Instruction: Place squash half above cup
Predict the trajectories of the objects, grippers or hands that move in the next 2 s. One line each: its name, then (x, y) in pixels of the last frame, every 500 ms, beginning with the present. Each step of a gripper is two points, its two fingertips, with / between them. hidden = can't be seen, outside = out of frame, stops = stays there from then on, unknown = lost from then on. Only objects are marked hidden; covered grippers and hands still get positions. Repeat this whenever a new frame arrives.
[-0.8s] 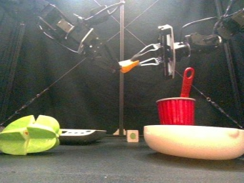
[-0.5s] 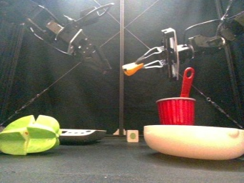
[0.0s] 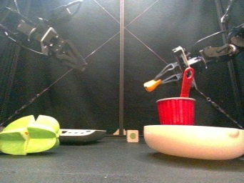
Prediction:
small pale squash half: (148, 85) (158, 113) hidden hidden hidden
left gripper: (87, 64)/(84, 70) (74, 57)/(72, 65) (74, 57)/(72, 65) stops
right gripper: (144, 85)/(147, 90) (158, 112)/(162, 117) (164, 117)/(168, 121) (167, 124)/(171, 128) (161, 121)/(172, 129)

